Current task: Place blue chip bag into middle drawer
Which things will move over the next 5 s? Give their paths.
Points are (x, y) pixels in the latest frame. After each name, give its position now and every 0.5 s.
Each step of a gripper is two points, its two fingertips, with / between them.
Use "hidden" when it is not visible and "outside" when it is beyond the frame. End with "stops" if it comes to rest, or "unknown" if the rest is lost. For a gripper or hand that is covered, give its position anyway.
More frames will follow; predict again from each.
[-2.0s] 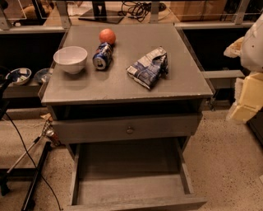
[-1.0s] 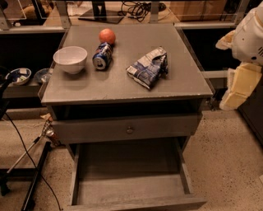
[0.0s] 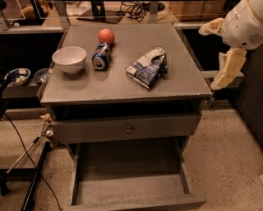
yellow two-finger gripper: (199, 32)/(213, 87) (197, 30)/(211, 84) (188, 23)/(201, 73) (184, 24)/(198, 74) (171, 26)/(186, 73) (158, 27)/(173, 71) (148, 27)/(162, 69) (146, 34)/(160, 74) (142, 43)/(156, 82) (142, 47)/(154, 79) (140, 58)/(148, 72)

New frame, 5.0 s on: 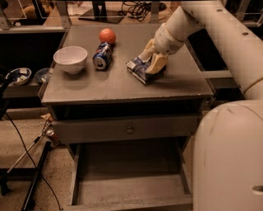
yellow two-finger gripper: (140, 58)/(148, 72) (143, 62)/(146, 66) (143, 63)/(145, 67) (149, 56)/(151, 60) (153, 48)/(155, 51) (151, 48)/(154, 53) (150, 47)/(155, 57) (150, 39)/(157, 64) (150, 32)/(159, 71) (147, 36)/(157, 73) (144, 40)/(154, 76)

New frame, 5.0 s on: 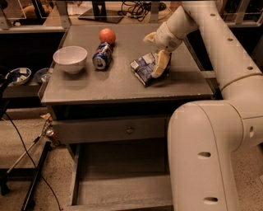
blue chip bag: (152, 68) (151, 67) (151, 66) (152, 64) (154, 63) (158, 61) (168, 56) (174, 52) (176, 51) stops
yellow two-finger gripper: (144, 40)/(154, 76) (144, 44)/(152, 77) (143, 49)/(150, 74) (143, 55)/(148, 69) (143, 57)/(148, 66) (148, 55)/(151, 64) (158, 48)/(161, 57) (162, 43)/(164, 53) (163, 41)/(164, 51) (163, 41)/(164, 49) (163, 40)/(164, 48)

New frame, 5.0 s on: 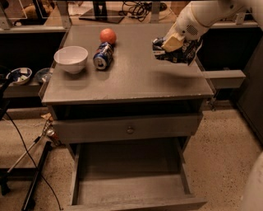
blue chip bag: (178, 50) (181, 54) (182, 55) (189, 65) (191, 79) (190, 93) (188, 102) (184, 119) (180, 131) (168, 137) (159, 138)
yellow two-finger gripper: (163, 40)/(164, 48) (166, 42)/(166, 51) (167, 43)/(166, 52) (172, 52)/(172, 61) (174, 65)/(173, 74) (172, 78)/(172, 88) (171, 87)/(170, 97) (167, 103)/(166, 113) (164, 115)/(163, 124) (152, 123)/(152, 132) (144, 125)/(144, 133)

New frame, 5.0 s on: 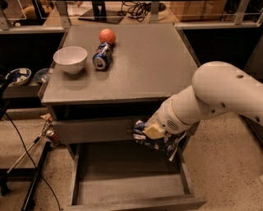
blue chip bag: (159, 138) (155, 148) (150, 157) (147, 162) (142, 166) (136, 170) (135, 174) (138, 175) (142, 176) (141, 179) (138, 182)
yellow two-finger gripper: (144, 125)/(144, 133) (141, 135)/(141, 143) (137, 145)/(136, 152) (133, 151)/(133, 158) (129, 155)/(128, 162) (124, 159)/(123, 166) (122, 162)/(122, 169) (126, 163)/(125, 170) (129, 164)/(129, 171) (129, 168)/(128, 174) (126, 171)/(126, 177)

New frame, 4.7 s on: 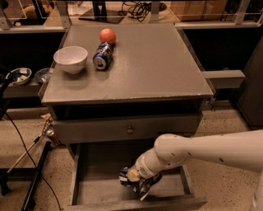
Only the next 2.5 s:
blue chip bag: (140, 181) (138, 182) (136, 181) (135, 180) stops

